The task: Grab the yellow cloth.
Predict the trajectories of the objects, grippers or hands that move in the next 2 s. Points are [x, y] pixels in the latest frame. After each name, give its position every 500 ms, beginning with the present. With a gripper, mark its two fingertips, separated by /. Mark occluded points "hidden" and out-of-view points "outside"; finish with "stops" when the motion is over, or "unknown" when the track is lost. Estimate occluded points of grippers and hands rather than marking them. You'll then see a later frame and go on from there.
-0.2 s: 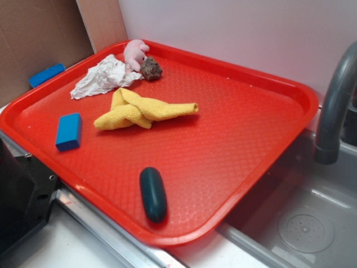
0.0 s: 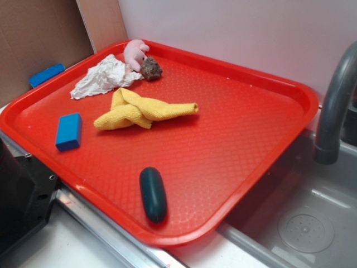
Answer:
yellow cloth: [141, 110] [141, 110] [140, 111] [137, 115] [129, 121]
black robot gripper: outside outside [147, 110]/[147, 82] [147, 148]/[147, 118] [134, 151]/[134, 125]

